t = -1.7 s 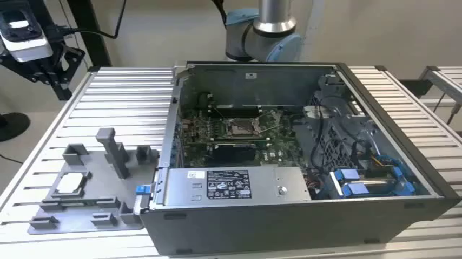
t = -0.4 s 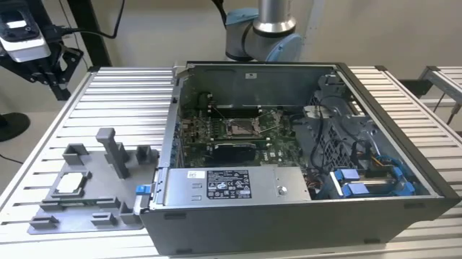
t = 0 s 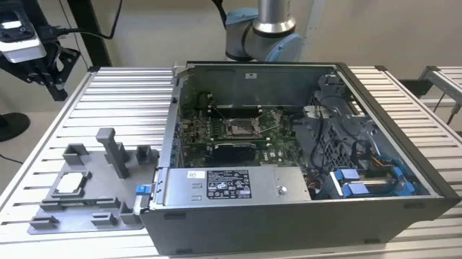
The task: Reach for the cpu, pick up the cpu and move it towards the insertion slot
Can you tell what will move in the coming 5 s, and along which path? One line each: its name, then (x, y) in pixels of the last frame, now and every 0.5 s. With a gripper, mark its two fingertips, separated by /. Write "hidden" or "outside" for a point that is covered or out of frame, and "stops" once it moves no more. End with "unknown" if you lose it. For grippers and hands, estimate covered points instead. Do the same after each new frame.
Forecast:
black two-finger gripper: (57, 99)/(64, 99) (52, 102)/(60, 101) (49, 105)/(56, 104) (45, 109)/(53, 108) (36, 110)/(57, 110) (27, 112)/(62, 112) stops

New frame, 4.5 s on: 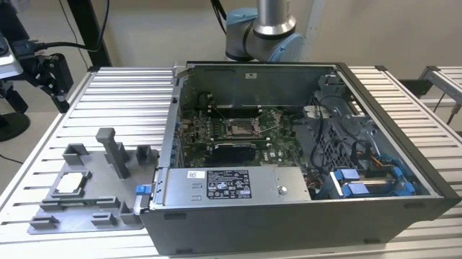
black two-finger gripper: (25, 112)/(63, 112) (26, 114)/(64, 114) (28, 117)/(65, 117) (30, 120)/(67, 120) (32, 124)/(68, 123) (34, 128)/(70, 127) (36, 132)/(72, 130) (38, 135)/(74, 133) (40, 138)/(76, 137) (42, 141)/(77, 140) (44, 144)/(79, 142)

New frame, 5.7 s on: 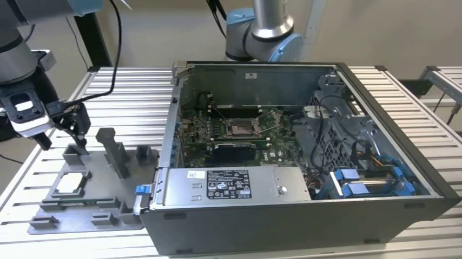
black two-finger gripper: (48, 148)/(82, 147) (49, 151)/(82, 149) (49, 153)/(83, 152) (49, 156)/(83, 155) (49, 160)/(83, 159) (50, 163)/(83, 162) (50, 166)/(83, 165) (49, 169)/(82, 168) (50, 173)/(83, 172) (52, 176)/(85, 176) (53, 179)/(85, 178)

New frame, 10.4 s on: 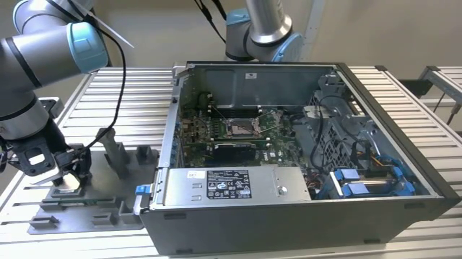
silver square CPU: (69, 182) (68, 180) (66, 178) (65, 176) (62, 174) (60, 171) (58, 168) (54, 164) (52, 161) (48, 158) (45, 154)
black two-finger gripper: (58, 184)/(82, 183) (57, 182)/(81, 181) (56, 181)/(80, 179) (54, 179)/(78, 177) (52, 176)/(77, 174) (50, 173)/(75, 172) (48, 170)/(73, 169) (44, 167)/(70, 166) (42, 164)/(68, 163) (39, 160)/(65, 158) (35, 156)/(62, 155)

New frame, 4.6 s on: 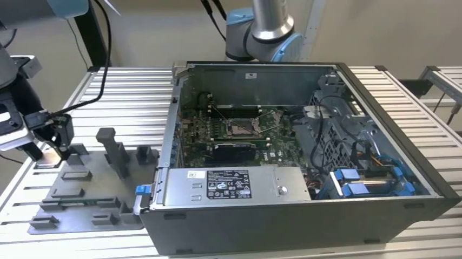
silver square CPU: (48, 157) (45, 153) (41, 150) (38, 146) (35, 142) (31, 138) (27, 134) (23, 129) (17, 122) (11, 114) (9, 112)
black two-finger gripper: (38, 159)/(64, 158) (35, 155)/(61, 154) (31, 151)/(58, 150) (28, 147)/(56, 147) (25, 143)/(52, 143) (21, 139)/(49, 139) (17, 134)/(46, 134) (12, 129)/(43, 129) (6, 122)/(38, 123) (1, 114)/(32, 114) (0, 112)/(31, 113)

